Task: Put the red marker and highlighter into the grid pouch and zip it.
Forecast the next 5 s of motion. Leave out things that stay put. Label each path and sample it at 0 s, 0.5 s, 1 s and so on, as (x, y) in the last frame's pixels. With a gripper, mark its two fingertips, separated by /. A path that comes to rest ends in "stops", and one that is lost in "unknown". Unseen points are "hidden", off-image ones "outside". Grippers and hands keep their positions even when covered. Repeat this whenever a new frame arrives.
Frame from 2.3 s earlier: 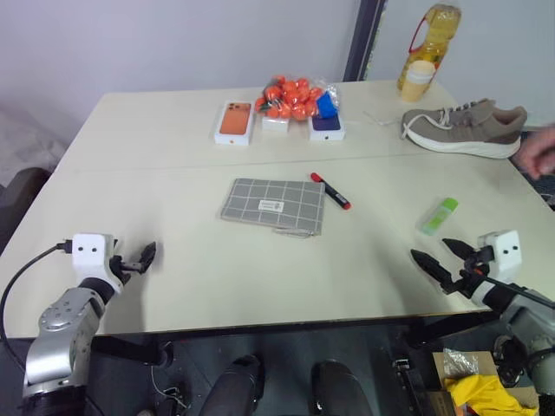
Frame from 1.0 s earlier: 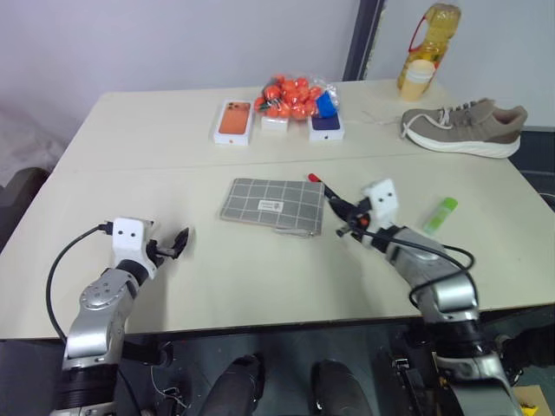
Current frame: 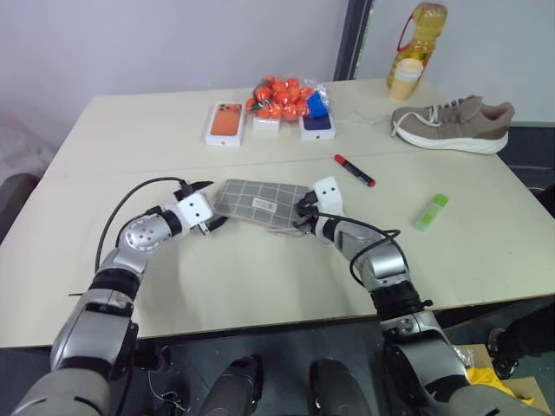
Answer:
gray grid pouch: (263, 205) (266, 201) (250, 188) (251, 200) (257, 206) (263, 203) (268, 198) (275, 203) (267, 197) (260, 191) (255, 187)
red and black marker: (355, 171) (367, 163) (361, 165) (359, 168) stops
left gripper: (229, 216)/(214, 182) (232, 208)/(232, 195) (217, 208)/(218, 201) (219, 220)/(217, 215) (225, 224)/(222, 219) (231, 220)/(228, 215) (235, 217)/(232, 211) (243, 215)/(240, 210) (237, 212)/(235, 207) (231, 209)/(229, 204) (228, 207)/(225, 202)
right gripper: (295, 207)/(299, 203) (295, 204)/(299, 200) (303, 188)/(310, 185) (301, 193)/(307, 191) (303, 208)/(313, 200) (304, 214)/(320, 205) (305, 205)/(311, 203) (263, 223)/(267, 219) (298, 207)/(306, 200) (333, 191)/(344, 181) (355, 185)/(369, 171)

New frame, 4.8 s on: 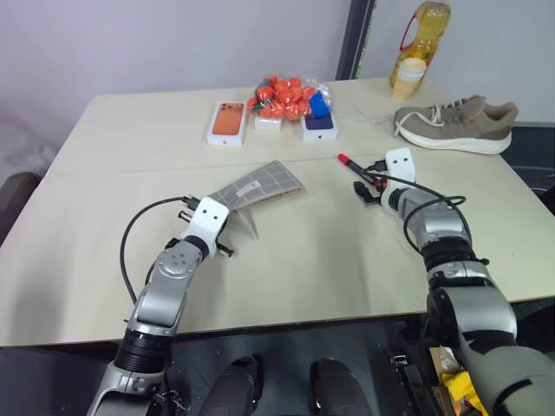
gray grid pouch: (255, 187) (258, 187) (262, 188) (263, 188) (263, 188) (266, 190) (277, 199) (286, 202) (284, 198) (277, 189) (279, 187)
red and black marker: (359, 170) (344, 182) (319, 200) (312, 208) (310, 211) (309, 214) (314, 213) (298, 211) (290, 209) hidden hidden
green highlighter: hidden (433, 212) (434, 212) (434, 212) (434, 212) (434, 212) (434, 212) (436, 213) (439, 215) (438, 214) (411, 206)
left gripper: (228, 207)/(225, 202) (230, 207)/(227, 202) (233, 206)/(230, 201) (233, 206)/(231, 201) (234, 207)/(231, 202) (236, 208)/(233, 203) (244, 214)/(241, 209) (252, 217)/(250, 211) (251, 212)/(249, 207) (248, 204)/(246, 199) (250, 203)/(247, 197)
right gripper: (354, 182)/(368, 169) (347, 198)/(359, 185) (335, 219)/(343, 210) (331, 227)/(338, 218) (329, 230)/(336, 221) (328, 231)/(335, 222) (332, 225)/(339, 216) (323, 228)/(334, 207) (354, 225)/(371, 197) (420, 214)/(441, 195) (404, 218)/(420, 209)

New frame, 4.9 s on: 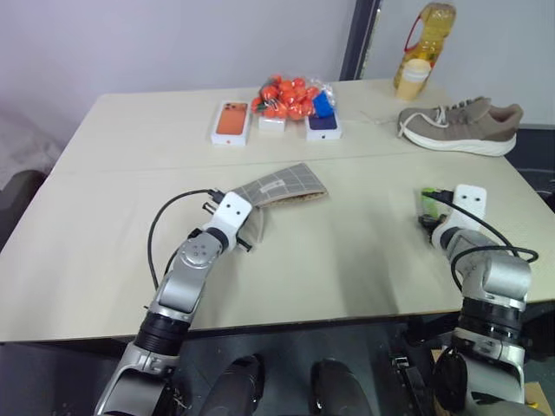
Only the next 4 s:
gray grid pouch: (278, 187) (279, 187) (287, 191) (298, 196) (308, 192) (320, 190) (318, 191) (316, 192) (314, 186)
green highlighter: (430, 206) (333, 204) (326, 212) (320, 214) hidden (322, 192) hidden hidden hidden
left gripper: (250, 203)/(247, 198) (249, 202)/(246, 197) (255, 203)/(252, 198) (265, 205)/(262, 200) (275, 205)/(272, 201) (287, 205)/(284, 201) (284, 203)/(281, 199) (281, 201)/(278, 197) (276, 199)/(273, 195)
right gripper: (421, 218)/(438, 211) (336, 218)/(347, 205) (332, 225)/(343, 212) (323, 230)/(335, 214) (305, 241)/(321, 215) (280, 244)/(303, 217) (301, 227)/(316, 209) (321, 210)/(329, 202) (348, 202)/(352, 198)

